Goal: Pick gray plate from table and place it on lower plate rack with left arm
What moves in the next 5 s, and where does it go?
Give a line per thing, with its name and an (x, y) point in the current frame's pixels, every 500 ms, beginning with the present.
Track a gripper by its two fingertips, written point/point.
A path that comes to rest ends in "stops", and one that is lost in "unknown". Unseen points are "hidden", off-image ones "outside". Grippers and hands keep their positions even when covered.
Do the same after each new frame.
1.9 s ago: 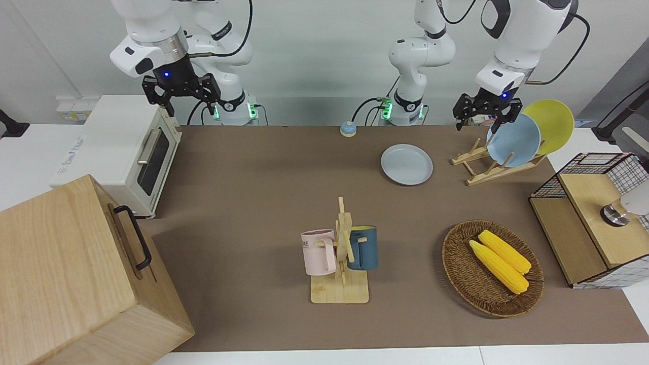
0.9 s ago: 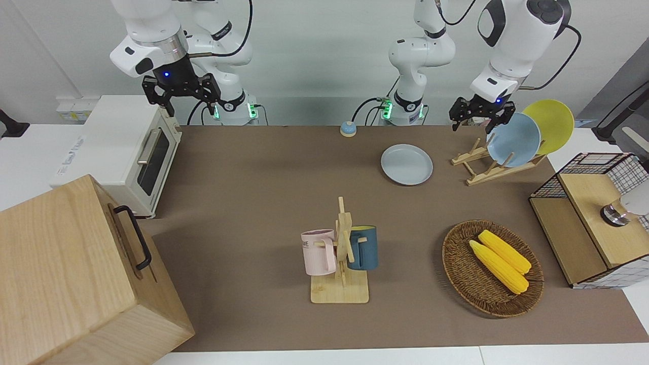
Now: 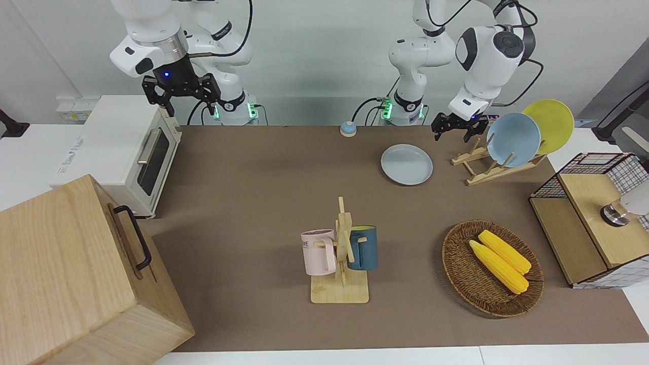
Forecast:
robot's left gripper: (438, 139)/(465, 140) (430, 144)/(455, 145) (425, 150)/(450, 151) (422, 156)/(446, 156) (419, 163)/(443, 164) (413, 168)/(437, 169) (419, 170)/(431, 170) (424, 170)/(427, 170) (425, 170)/(427, 170) (428, 165)/(430, 165) (431, 161)/(432, 161)

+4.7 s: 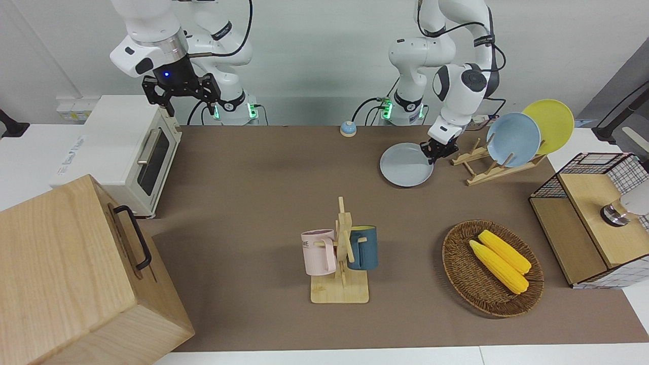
gray plate: (407, 164) (409, 159) (411, 153) (416, 140) (425, 125) (440, 120) (456, 116) (471, 113) (481, 115) (491, 117) (495, 122)
robot's left gripper: (430, 163)/(431, 163) (432, 159)/(433, 159) (435, 151)/(436, 151) (442, 138)/(443, 138) (454, 121)/(455, 121) (463, 115)/(464, 115) (475, 108)/(476, 108) (500, 102)/(501, 101) (519, 97)/(520, 97) (522, 100)/(524, 99) (521, 103)/(522, 102)

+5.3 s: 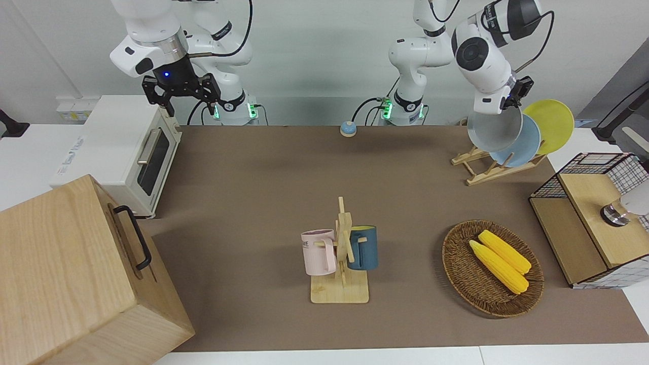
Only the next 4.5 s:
gray plate: (495, 126) (490, 139) (487, 148) (486, 153) stops
robot's left gripper: (518, 105)/(519, 104) (508, 117)/(509, 116) (504, 127)/(505, 127) (503, 131)/(504, 130) (501, 134)/(502, 133) (495, 139)/(508, 128) (491, 143)/(514, 123) (481, 143)/(507, 124) (459, 135)/(489, 123) (445, 118)/(476, 115)

